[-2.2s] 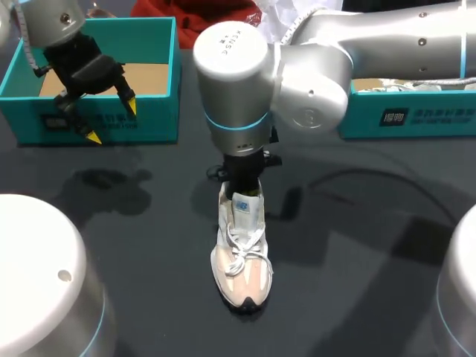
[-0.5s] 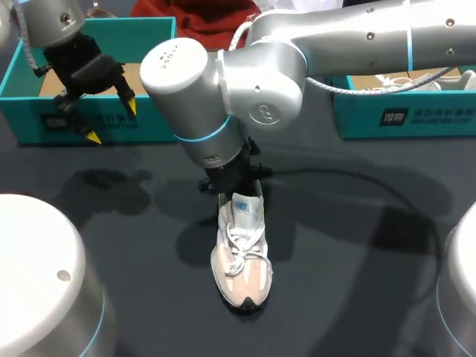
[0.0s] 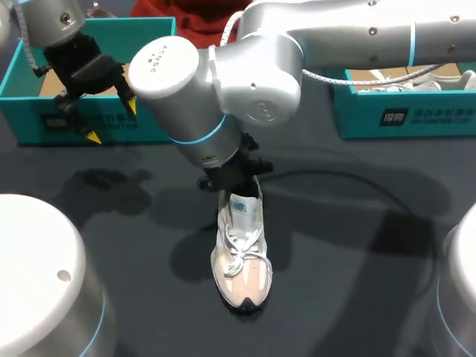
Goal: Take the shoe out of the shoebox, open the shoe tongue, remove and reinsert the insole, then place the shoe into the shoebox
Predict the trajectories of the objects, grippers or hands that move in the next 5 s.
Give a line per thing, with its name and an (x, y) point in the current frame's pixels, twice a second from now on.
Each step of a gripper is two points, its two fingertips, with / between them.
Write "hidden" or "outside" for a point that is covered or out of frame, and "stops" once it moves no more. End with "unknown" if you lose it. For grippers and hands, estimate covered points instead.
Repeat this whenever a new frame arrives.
robot's right gripper: (252, 203)/(252, 203) (253, 214)/(253, 214) (237, 205)/(237, 205) (250, 199)/(250, 199) (250, 197)/(250, 197) (256, 210)/(257, 210) (250, 215)/(250, 215) (251, 198)/(251, 198) (249, 206)/(250, 206) (236, 201)/(236, 201) (239, 204)/(239, 204)

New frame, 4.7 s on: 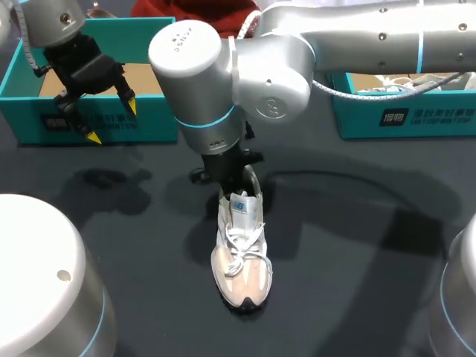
robot's right gripper: (235, 197)/(235, 197) (239, 208)/(240, 208) (242, 203)/(242, 203) (244, 208)/(244, 208) (235, 209)/(245, 209) (227, 211)/(252, 210) (220, 211)/(261, 211) (224, 209)/(257, 210) (228, 211)/(262, 212) (225, 209)/(263, 209) (225, 213)/(260, 212)

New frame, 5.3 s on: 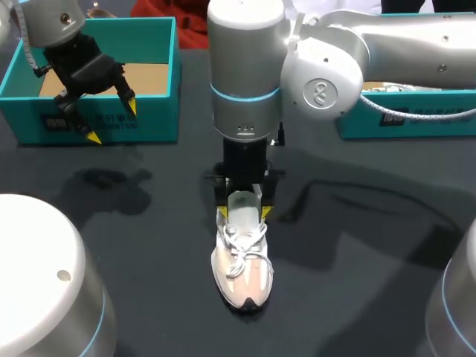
robot's right gripper: (227, 216)/(258, 216) (230, 225)/(251, 225) (233, 214)/(241, 213) (238, 210)/(247, 209) (237, 208)/(247, 207) (236, 207)/(246, 206) (238, 190)/(252, 183) (243, 191)/(261, 161) (253, 188)/(260, 153) (244, 182)/(241, 147) (243, 185)/(239, 153)

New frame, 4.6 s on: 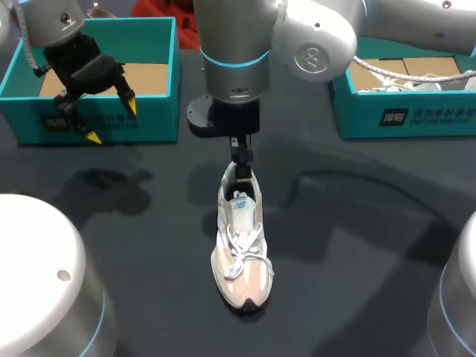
white and pink sneaker: (242, 239) (242, 239) (242, 239) (243, 244) (243, 236) (263, 195) (277, 163) (293, 120) (317, 85) (348, 67) (379, 46)
robot's right gripper: (242, 182)/(239, 148) (243, 187)/(239, 155) (240, 192)/(238, 162) (237, 194)/(236, 176) (236, 186)/(236, 180) (261, 142)/(261, 137) (278, 108)/(278, 102) (295, 72)/(295, 67) (330, 33)/(330, 27) (350, 24)/(350, 18) outside

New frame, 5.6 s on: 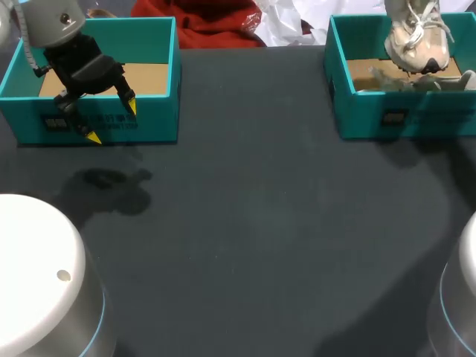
white and pink sneaker: (416, 18) (407, 19) (397, 20) (394, 15) (402, 0) (406, 0) (411, 12) (414, 17) (418, 23) (415, 35) (412, 44)
robot's right gripper: outside outside outside outside outside outside (475, 3)/outside (475, 8)/outside outside (474, 31)/outside (466, 40)/(473, 39)

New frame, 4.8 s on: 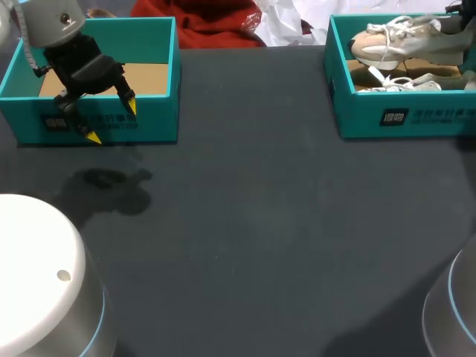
white and pink sneaker: (413, 42) (411, 47) (409, 54) (405, 57) (403, 59) stops
robot's left gripper: (130, 115)/(100, 142) (129, 115)/(100, 142) (129, 115)/(100, 142) (129, 115)/(100, 142) (129, 115)/(100, 142) (129, 115)/(100, 142) (129, 115)/(100, 142) (129, 115)/(100, 142) (122, 92)/(99, 122) (83, 84)/(77, 114) (57, 86)/(71, 111)
robot's right gripper: (469, 38)/(475, 37) (466, 44)/(473, 44) (462, 51)/(468, 50) (456, 56)/(462, 55) (452, 60)/(458, 59) (448, 60)/(458, 58) (443, 56)/(462, 53) (439, 38)/(474, 35) (437, 29)/(474, 27) (429, 36)/(468, 33) (426, 38)/(466, 36)

